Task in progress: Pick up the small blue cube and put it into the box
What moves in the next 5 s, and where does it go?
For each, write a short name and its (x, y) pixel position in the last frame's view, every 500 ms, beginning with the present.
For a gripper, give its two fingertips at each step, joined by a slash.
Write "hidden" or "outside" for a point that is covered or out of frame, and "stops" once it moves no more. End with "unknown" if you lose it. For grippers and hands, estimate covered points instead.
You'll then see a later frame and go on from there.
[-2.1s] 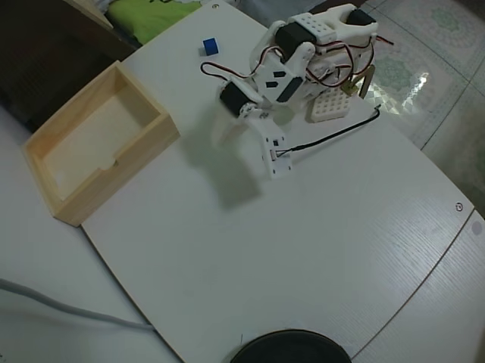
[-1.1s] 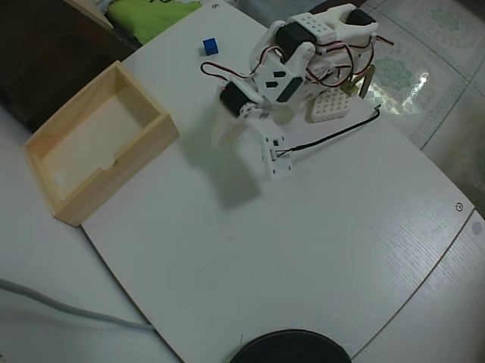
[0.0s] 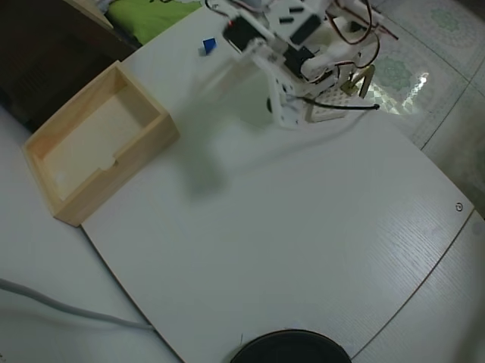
white robot gripper: (189, 94)/(195, 96) (142, 42)/(169, 46) (139, 27)/(173, 30) outside (195, 22)/(223, 25) (199, 33)/(227, 35) (201, 42)/(226, 45) (199, 47)/(223, 48) (201, 48)/(221, 50) (207, 47)/(222, 49) (200, 44)/(215, 47)

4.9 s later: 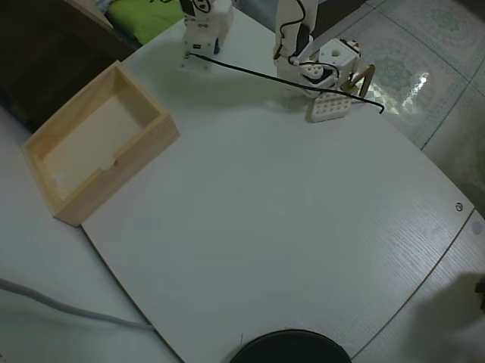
small blue cube: (212, 46) hidden hidden (117, 90) (124, 116) (130, 136) stops
white robot gripper: (205, 45)/(220, 48) (180, 40)/(195, 42) (148, 65)/(163, 64) (115, 90)/(131, 86) (99, 103)/(126, 94) (94, 109)/(129, 96) (102, 107)/(137, 93) (127, 119)/(165, 96) (152, 100)/(194, 89) (171, 109)/(207, 107) (184, 118)/(212, 122)

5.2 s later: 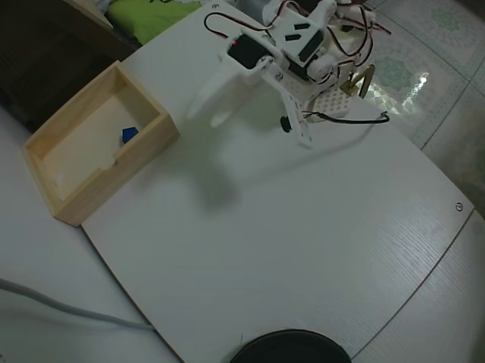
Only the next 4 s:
white robot gripper: (187, 119)/(213, 126) (184, 130)/(210, 133) (174, 126)/(203, 132) (182, 129)/(205, 135) (190, 132)/(207, 137) (196, 134)/(208, 138) (202, 137)/(210, 139) stops

